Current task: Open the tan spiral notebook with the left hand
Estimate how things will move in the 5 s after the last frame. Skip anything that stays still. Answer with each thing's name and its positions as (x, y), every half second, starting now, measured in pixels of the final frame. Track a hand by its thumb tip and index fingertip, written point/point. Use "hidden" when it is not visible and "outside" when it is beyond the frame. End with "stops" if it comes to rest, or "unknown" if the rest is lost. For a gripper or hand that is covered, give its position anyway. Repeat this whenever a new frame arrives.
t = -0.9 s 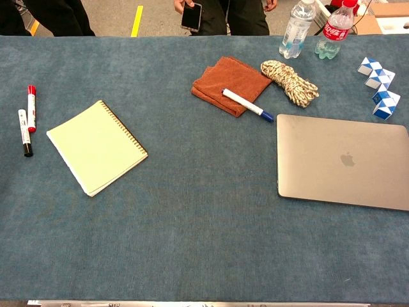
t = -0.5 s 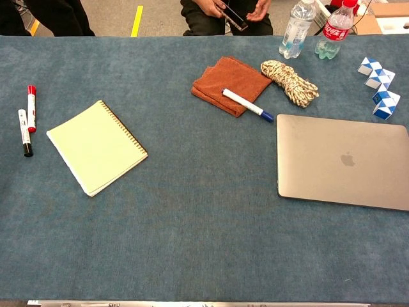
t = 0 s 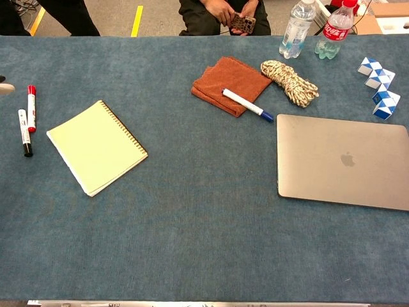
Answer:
tan spiral notebook: (97, 148) (97, 148) (97, 148) (97, 148) (97, 148) (101, 146) (114, 140) (126, 135) (121, 137) (90, 145) (77, 150)
five-fingered robot hand: (0, 131)/(15, 88) (47, 152)/(73, 116) (62, 158)/(89, 128) (63, 162)/(89, 134) (63, 164)/(89, 136) (71, 163)/(97, 136) (88, 157)/(109, 137) (104, 148)/(119, 140) (96, 142)/(108, 139) (57, 137)/(68, 137) (56, 127)/(65, 129)
human hand on the left: (234, 15)/(229, 26) (237, 8)/(236, 22) (237, 7)/(237, 24) (236, 8)/(238, 25) (236, 9)/(239, 26) (239, 10)/(243, 26) stops

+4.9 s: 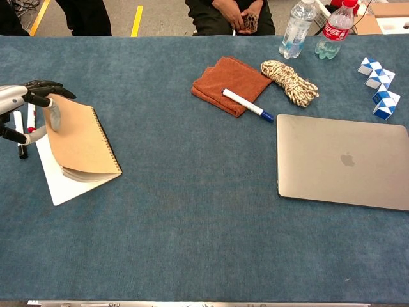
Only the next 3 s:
tan spiral notebook: (75, 150) (83, 150) (92, 155) (101, 162) (104, 163) stops
phone with patterned case: (249, 23) (248, 22) (248, 22) (255, 14) (263, 2) hidden hidden
five-fingered robot hand: (47, 129)/(56, 130) (95, 119)/(104, 122) (132, 118)/(140, 123) (149, 128)/(165, 117) (121, 127)/(143, 90) (58, 111)/(70, 67) outside
human hand on the left: (240, 11)/(243, 28) (240, 10)/(243, 27) (240, 11)/(243, 27) (244, 7)/(247, 20) (249, 2)/(252, 10) outside outside
human hand on the right: (243, 15)/(238, 31) (242, 13)/(239, 30) (242, 13)/(239, 31) (254, 9)/(247, 22) (270, 3)/(258, 9) outside outside

